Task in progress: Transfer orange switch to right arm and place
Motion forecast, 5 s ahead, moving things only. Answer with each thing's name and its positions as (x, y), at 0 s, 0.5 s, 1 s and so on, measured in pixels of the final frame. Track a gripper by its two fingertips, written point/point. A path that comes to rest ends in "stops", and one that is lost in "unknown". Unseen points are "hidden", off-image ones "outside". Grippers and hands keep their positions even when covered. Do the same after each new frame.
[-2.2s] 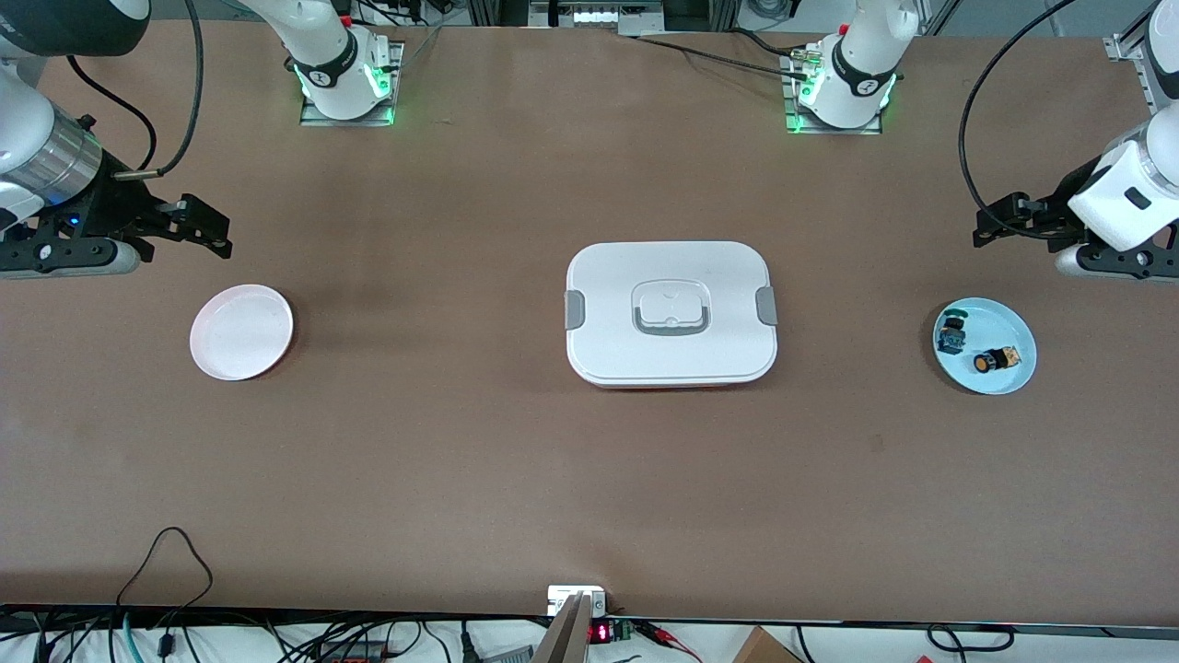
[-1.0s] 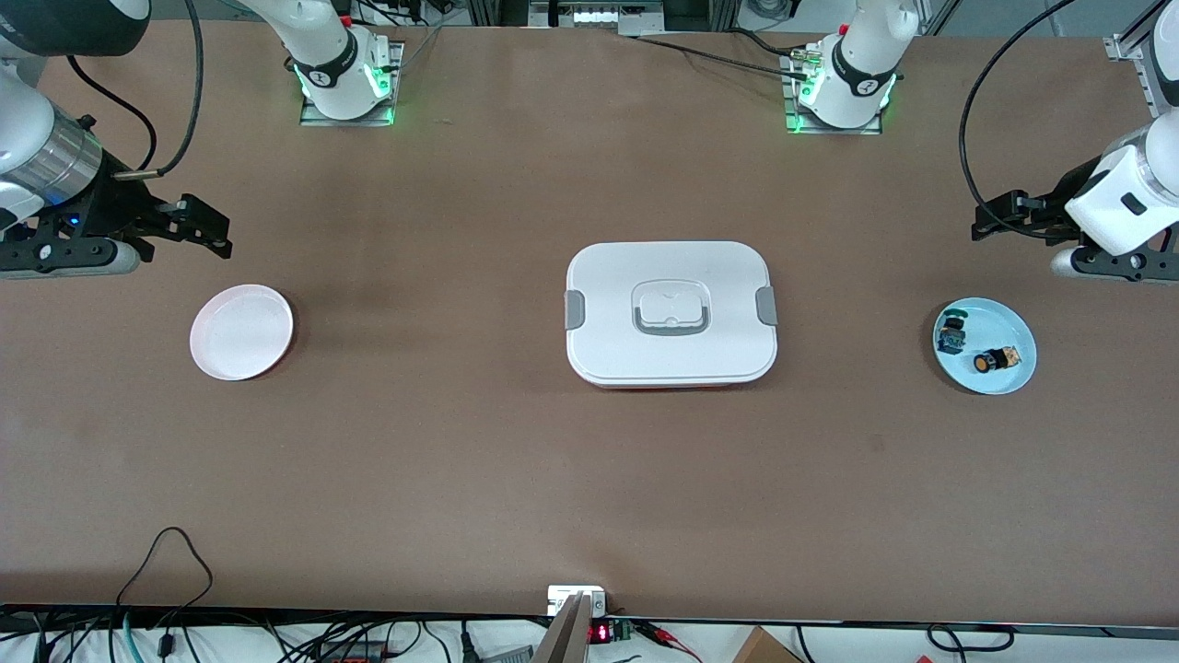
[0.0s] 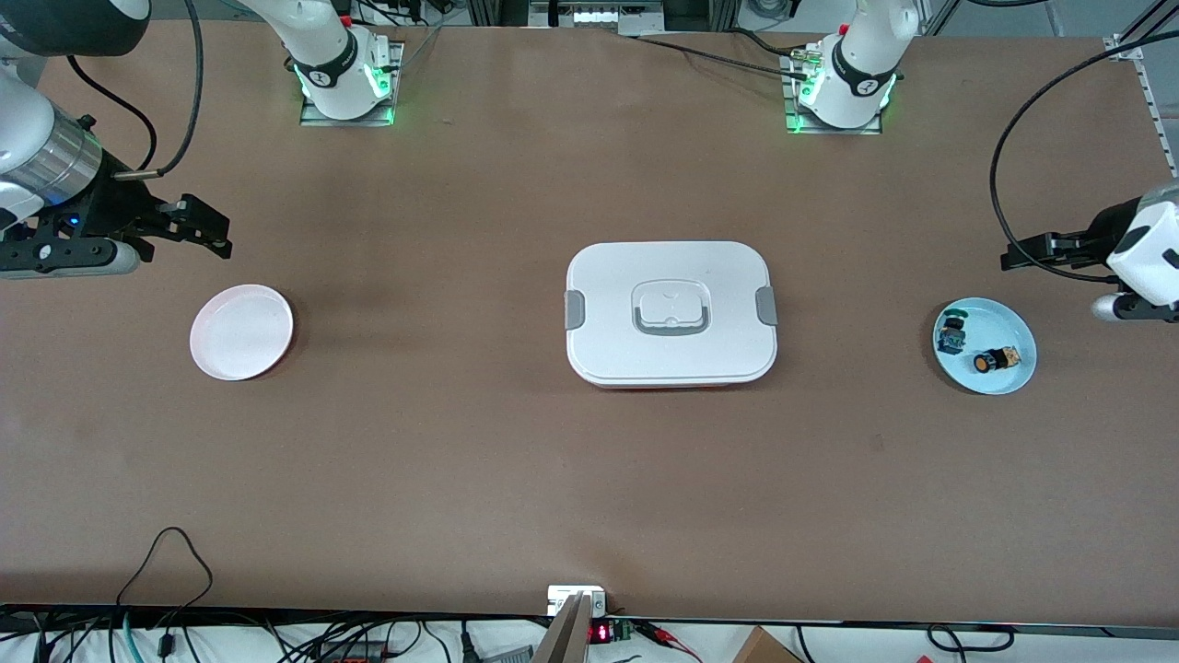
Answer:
orange and black switch: (997, 359) (997, 359) (997, 359) (997, 359) (997, 359) (997, 359) (997, 359) (997, 359) (981, 351) (957, 338) (877, 328)
robot's left gripper: (1003, 263)/(1067, 262) (1038, 266)/(1095, 257) (1021, 312)/(1072, 300) (1009, 351)/(1056, 339) (990, 363)/(1035, 352) (976, 360)/(1020, 350) (976, 362)/(1018, 352) (979, 361)/(1012, 356) (996, 347)/(1031, 346) (979, 333)/(1009, 349) (862, 301)/(868, 335)

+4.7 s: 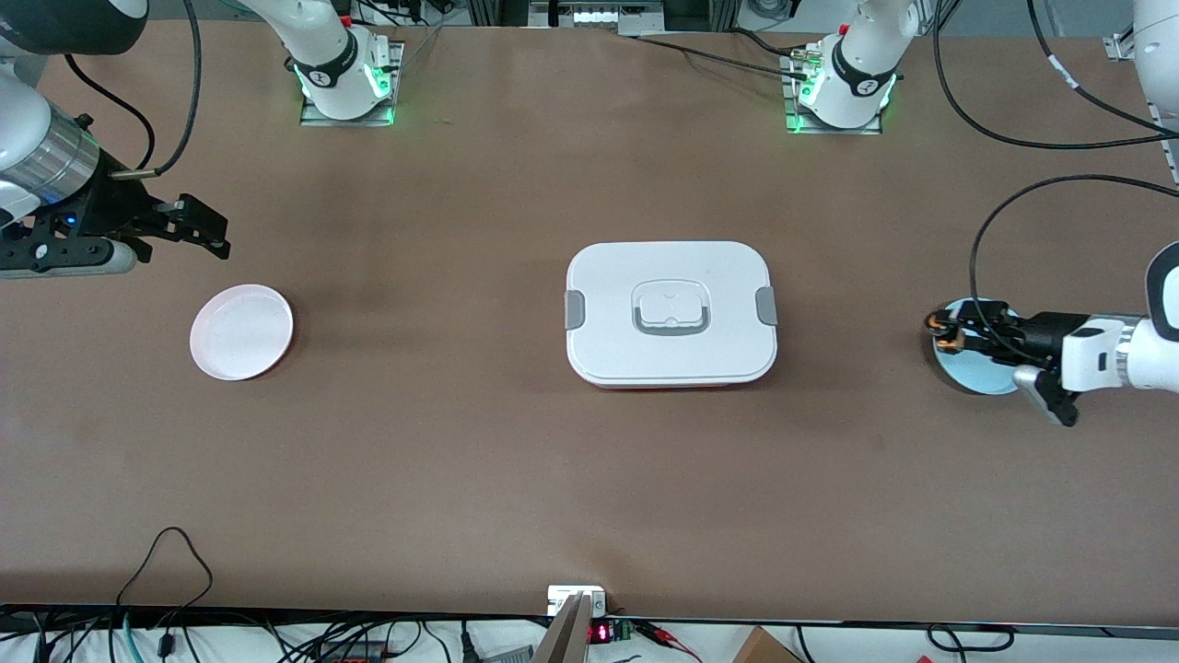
orange and black switch: (945, 331) (809, 325) (732, 328) (722, 330) stops
robot's left gripper: (934, 317)/(952, 340) (805, 293)/(801, 334) (737, 302)/(726, 351) (721, 306)/(711, 355) stops
robot's right gripper: (152, 255)/(223, 253) (146, 256)/(218, 254) (190, 256)/(255, 245) (325, 258)/(357, 240) (479, 290)/(482, 280) (600, 301)/(597, 301) (667, 308)/(670, 314) (685, 311)/(692, 315) (695, 313)/(702, 317) (703, 321)/(711, 325) (707, 325)/(714, 329)

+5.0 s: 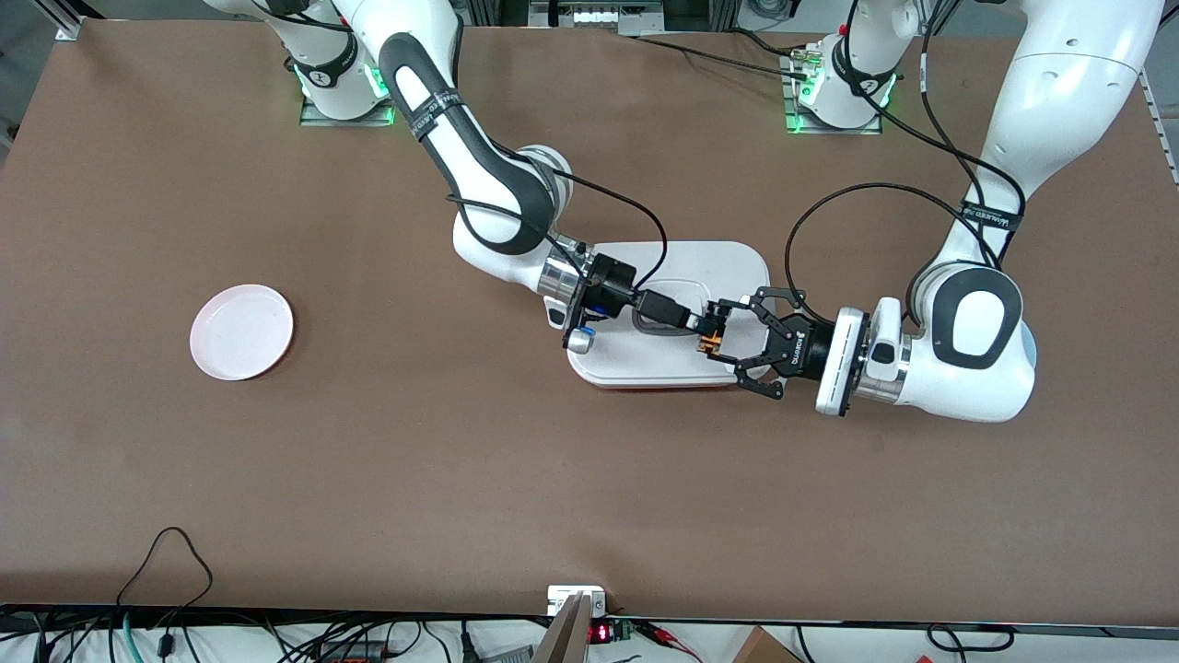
orange and black switch: (713, 330) (713, 330) (711, 330) (699, 341) (687, 352) (664, 358) (591, 350) (426, 318) (275, 284) (250, 291) (226, 297)
robot's left gripper: (718, 304)/(708, 352) (719, 305)/(709, 352) (725, 298)/(712, 360) (754, 287)/(740, 346) (810, 280)/(811, 330) (877, 275)/(901, 317) (918, 270)/(968, 306) (964, 270)/(1036, 283) (966, 271)/(1038, 273) (964, 267)/(1035, 269) (962, 262)/(1033, 264)
robot's right gripper: (706, 325)/(713, 328) (715, 329)/(719, 330) (714, 330)/(718, 332) (712, 334)/(716, 335) (707, 340)/(711, 341) (665, 364)/(675, 362) (602, 359)/(617, 354) (418, 322)/(438, 314) (205, 264)/(233, 255) (168, 276)/(194, 270) (203, 299)/(227, 294)

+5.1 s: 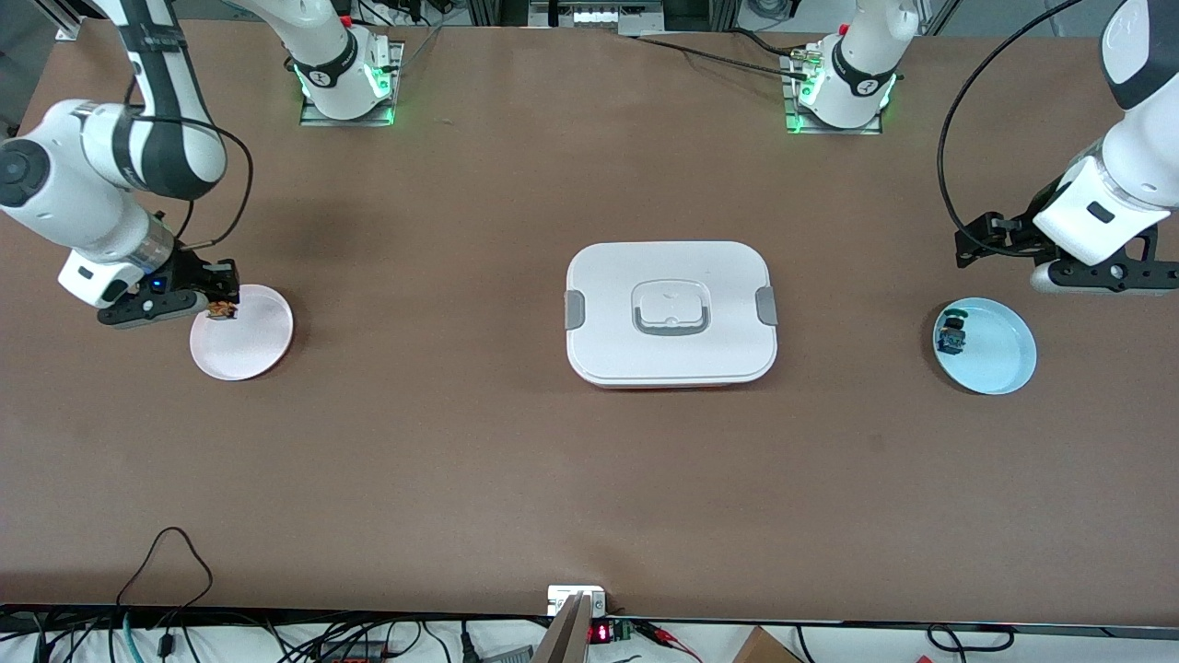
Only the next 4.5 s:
orange and black switch: (221, 298) (243, 311) (252, 319) (261, 322) stops
robot's right gripper: (209, 303)/(233, 298) (225, 319)/(248, 315) (226, 326)/(249, 322) (236, 328)/(258, 326) (234, 330)/(278, 324) (214, 291)/(268, 283) (159, 247)/(224, 233) (116, 236)/(187, 223) (125, 240)/(195, 228) (125, 229)/(198, 222)

